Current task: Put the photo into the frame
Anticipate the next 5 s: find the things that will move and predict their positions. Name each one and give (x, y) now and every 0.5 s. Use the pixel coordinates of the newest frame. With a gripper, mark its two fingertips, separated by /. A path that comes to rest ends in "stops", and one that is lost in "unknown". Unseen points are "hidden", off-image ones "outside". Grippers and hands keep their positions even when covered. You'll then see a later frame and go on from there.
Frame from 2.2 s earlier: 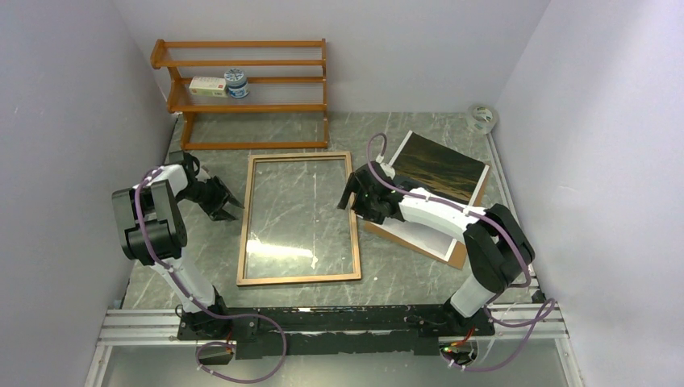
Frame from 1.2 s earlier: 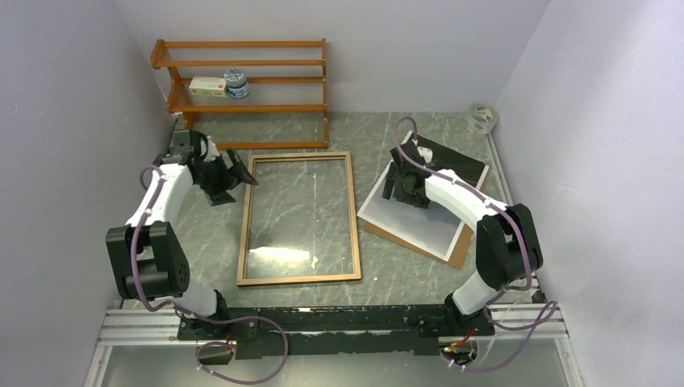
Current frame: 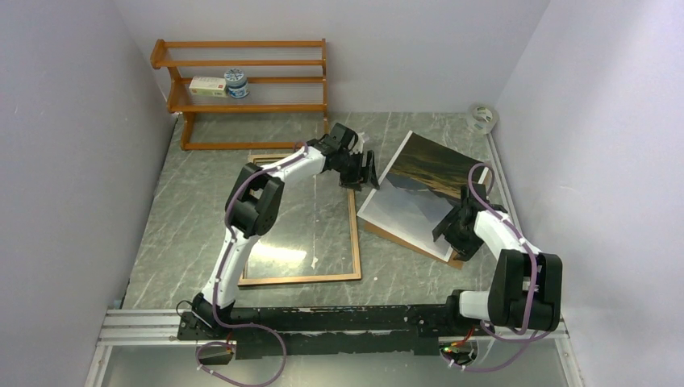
landscape photo print: (425, 191) (425, 191) (427, 191) (427, 191) (421, 186) (407, 164) (396, 127) (387, 102) (371, 106) (356, 110) (347, 126)
robot's left gripper: (362, 190)/(379, 188) (365, 202)/(379, 198) (373, 202)/(378, 199) (377, 203)/(381, 200) (379, 195)/(379, 195) (358, 166)/(358, 166) (324, 135)/(324, 135) (312, 111)/(312, 111) (321, 75)/(321, 75) (320, 68)/(320, 68) (322, 84)/(322, 84)
robot's right gripper: (437, 241)/(455, 257) (436, 242)/(454, 257) (437, 243)/(454, 257) (437, 243)/(454, 257) (436, 236)/(454, 252) (439, 169)/(459, 185) (427, 103)/(454, 112) (433, 74)/(461, 78) (419, 85)/(446, 84) (381, 120)/(396, 123) (356, 114)/(377, 106)

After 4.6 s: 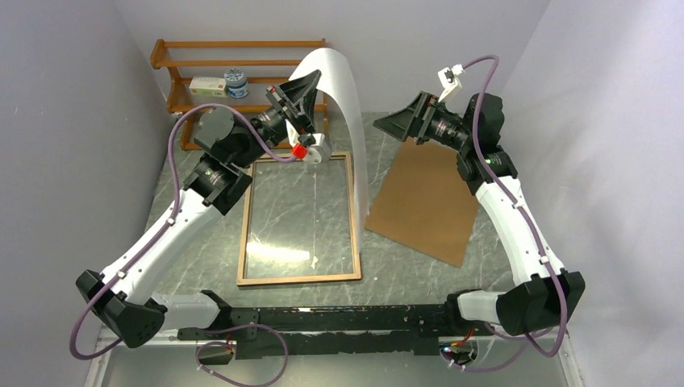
landscape photo print: (352, 111) (346, 132) (340, 153) (344, 156) (351, 160) (352, 162) (356, 167) (357, 160) (356, 145) (356, 133) (359, 140)
robot's left gripper: (321, 72)/(321, 72) (321, 88)/(321, 88) (312, 98)/(312, 98) (312, 102)/(312, 102) (314, 107)/(314, 107) (313, 109)/(313, 109) (314, 109)/(314, 109) (296, 83)/(310, 119) (268, 90)/(301, 119) (296, 134)/(325, 144) (339, 161)/(360, 170)
robot's right gripper: (375, 121)/(390, 122) (345, 124)/(368, 112) (321, 138)/(352, 126) (331, 133)/(348, 127) (335, 131)/(350, 125) (341, 136)/(352, 130) (344, 138)/(346, 136) (348, 142)/(349, 142) (361, 127)/(361, 127) (368, 114)/(368, 114) (368, 119)/(368, 119)

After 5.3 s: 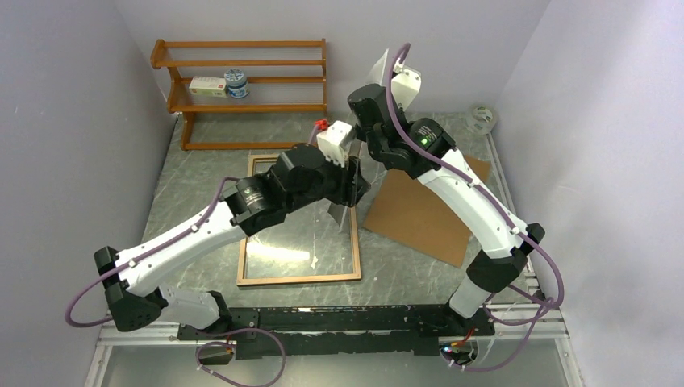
landscape photo print: (361, 143) (361, 143) (358, 145) (332, 173) (304, 201) (306, 206) (307, 211) (303, 213) stops
robot's left gripper: (354, 176)/(370, 184) (347, 175)/(350, 176) (348, 175)/(348, 175) (300, 177)/(300, 177) (270, 221)/(270, 221) (274, 213)/(274, 213) (277, 215)/(277, 215) (259, 223)/(276, 219) (234, 217)/(261, 210) (281, 196)/(304, 193) (358, 189)/(377, 190)
robot's right gripper: (367, 120)/(367, 120) (367, 122)/(367, 122) (356, 112)/(383, 126) (376, 98)/(403, 117) (369, 116)/(396, 133) (368, 127)/(394, 142) (366, 134)/(393, 149) (367, 136)/(394, 151) (370, 144)/(397, 158) (411, 166)/(435, 184) (457, 220)/(475, 244)

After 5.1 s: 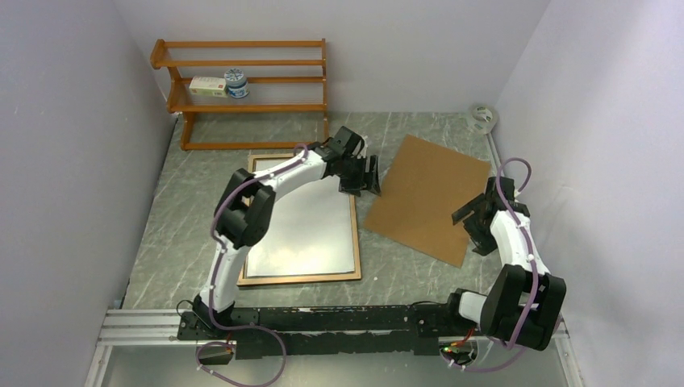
brown backing board: (430, 197) (430, 197) (430, 197) (437, 195) (424, 186) (390, 192) (382, 193) (381, 193) (381, 192) (383, 190) (389, 183)
robot's left gripper: (361, 194)/(380, 194) (362, 203)/(379, 201) (370, 212)/(383, 209) (377, 203)/(382, 202) (366, 187)/(370, 186) (329, 215)/(334, 214) (320, 217)/(335, 216) (321, 217)/(334, 212) (322, 217)/(335, 210) (325, 223)/(333, 218) (338, 200)/(338, 200)
robot's right gripper: (457, 225)/(475, 249) (454, 238)/(471, 262) (447, 236)/(463, 262) (444, 239)/(461, 263) (426, 235)/(443, 256) (406, 235)/(424, 255) (401, 233)/(418, 253) stops

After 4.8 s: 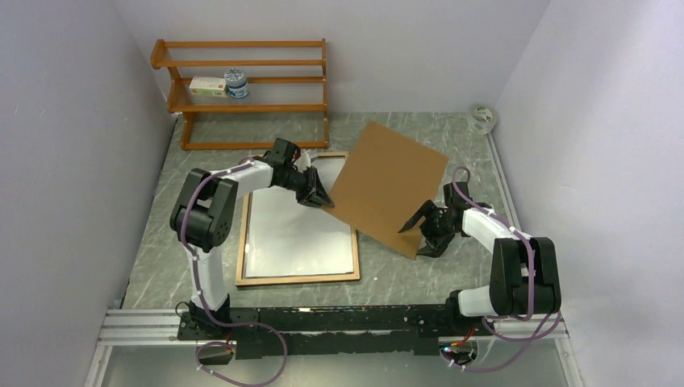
landscape photo print: (300, 214) (300, 214) (300, 214) (300, 214) (300, 214) (298, 214) (296, 215) (296, 215) (296, 215) (301, 215) (323, 214)
brown backing board: (388, 186) (390, 175) (395, 172) (401, 171) (410, 166) (424, 152) (439, 138) (392, 132) (366, 157) (352, 171) (337, 196)
wooden picture frame: (299, 216) (299, 216) (299, 216) (299, 216) (299, 216) (297, 216) (295, 216) (295, 216) (295, 216) (300, 216) (323, 215)
robot's left gripper: (333, 207)/(334, 206) (339, 189)/(339, 189) (341, 155)/(341, 155) (373, 169)/(373, 169) (392, 186)/(392, 186) (397, 197)/(402, 204) (373, 169)/(398, 188) (271, 153)/(300, 151) (220, 204)/(241, 188) (242, 206)/(256, 192) (267, 209)/(277, 197)
robot's right gripper: (400, 232)/(417, 252) (410, 214)/(431, 233) (414, 159)/(436, 177) (413, 128)/(431, 150) (427, 142)/(441, 161) (441, 164)/(441, 164) (457, 141)/(457, 141) (422, 133)/(422, 133) (404, 154)/(404, 154) (386, 167)/(386, 167) (372, 184)/(372, 184)

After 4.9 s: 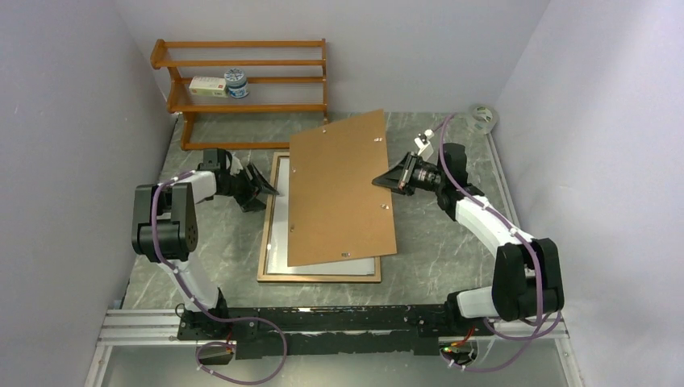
brown backing board: (339, 191) (331, 206) (325, 207) (321, 208) (321, 213) stops
robot's left gripper: (266, 205)/(277, 193) (270, 208)/(275, 201) (270, 211)/(275, 205) (270, 212)/(275, 206) (269, 208)/(275, 201) (263, 208)/(273, 197) (249, 210)/(268, 193) (252, 215)/(269, 200) (257, 219)/(271, 206) (261, 218)/(273, 206) (263, 218)/(272, 212)
robot's right gripper: (374, 181)/(374, 181) (363, 199)/(363, 199) (358, 198)/(358, 198) (354, 198)/(354, 198) (353, 205)/(362, 215) (352, 202)/(368, 214) (350, 205)/(374, 218) (363, 204)/(389, 213) (370, 198)/(380, 200) (370, 197)/(381, 200) (366, 192)/(382, 194)

